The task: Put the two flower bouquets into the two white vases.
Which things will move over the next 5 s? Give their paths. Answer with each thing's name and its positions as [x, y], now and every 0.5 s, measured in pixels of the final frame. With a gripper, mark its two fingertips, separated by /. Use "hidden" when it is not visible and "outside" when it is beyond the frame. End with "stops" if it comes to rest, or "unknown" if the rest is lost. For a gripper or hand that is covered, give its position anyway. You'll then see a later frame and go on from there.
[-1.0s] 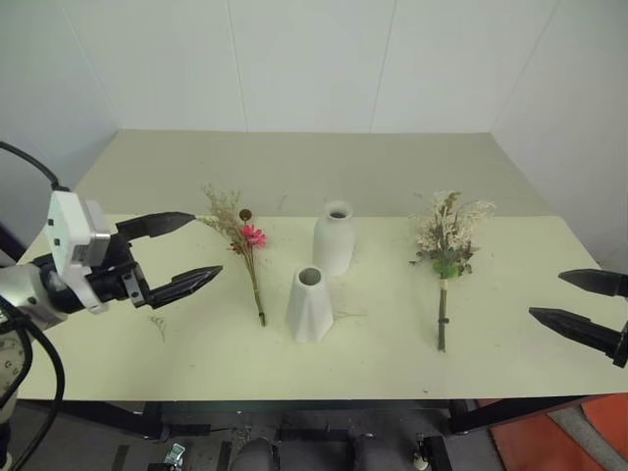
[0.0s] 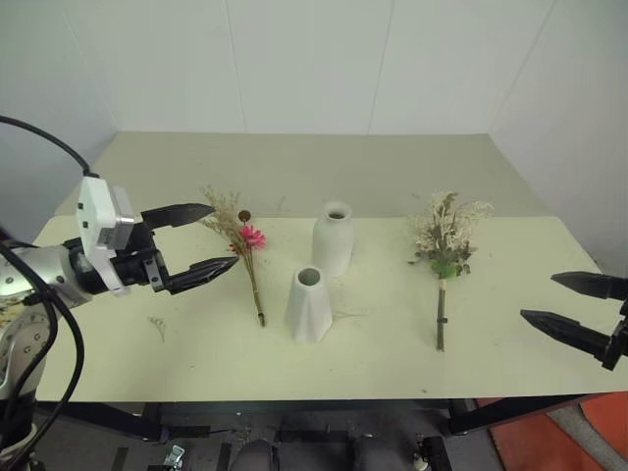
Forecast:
bouquet with bright pink flower: [241, 241] [241, 241] [241, 241] [239, 204] [236, 157] [255, 101] [322, 57] [356, 73] [344, 107] [333, 140] [341, 162]
left gripper: [216, 209]/[239, 258] [215, 211]/[238, 259] [230, 229]/[251, 262] [234, 210]/[251, 229] [235, 181]/[246, 190] [263, 133]/[271, 134] [342, 72]/[348, 75] [370, 91]/[377, 96] [337, 114]/[351, 129] [304, 136]/[325, 162] [266, 160]/[289, 196]
right gripper: [551, 277]/[520, 312] [546, 267]/[511, 296] [526, 238]/[495, 273] [515, 239]/[485, 274] [505, 242]/[478, 279] [498, 245]/[472, 284] [491, 252]/[465, 292] [488, 253]/[462, 295] [489, 255]/[463, 297] [491, 258]/[464, 299] [496, 256]/[467, 295]

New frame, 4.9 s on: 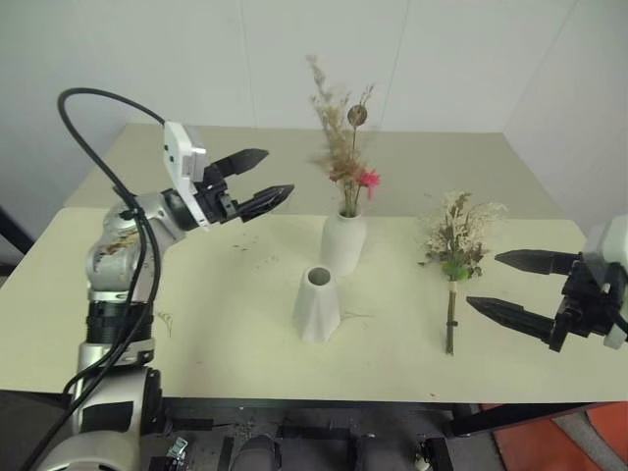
bouquet with bright pink flower: [346, 162] [325, 163] [321, 163] stops
cream bouquet with pale roses: [448, 253] [448, 253] [448, 253] [448, 253] [466, 230] [478, 149] [439, 59] [365, 71] [350, 92] [332, 110] [323, 130]
left gripper: [269, 152]/[294, 185] [255, 191]/[269, 235] [245, 218]/[253, 270] [242, 229]/[249, 284] [242, 224]/[250, 279] [243, 221]/[249, 272] [246, 224]/[251, 274] [243, 224]/[248, 276] stops
right gripper: [495, 257]/[466, 298] [492, 254]/[464, 285] [451, 260]/[437, 281] [435, 271]/[428, 282] [449, 261]/[445, 267] [441, 207]/[438, 212] [375, 142]/[370, 149] [318, 171]/[314, 178] [311, 191]/[307, 197] [301, 206]/[297, 213] [299, 222]/[295, 230]

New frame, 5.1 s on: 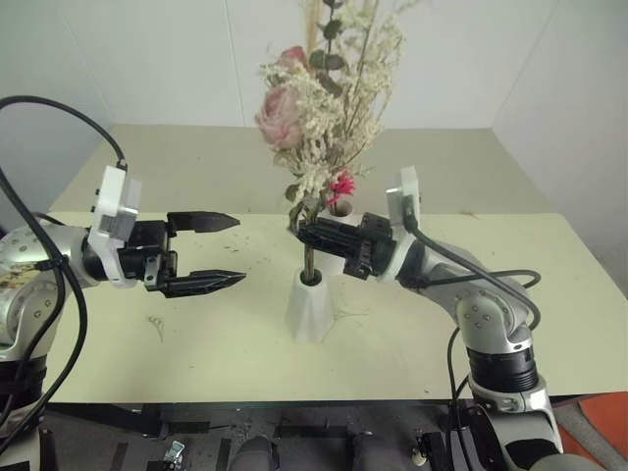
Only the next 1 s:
cream bouquet with pale roses: [322, 134] [317, 171] [308, 185]
right gripper: [299, 226]/[295, 234] [329, 243]/[316, 281] [424, 256]/[404, 289]

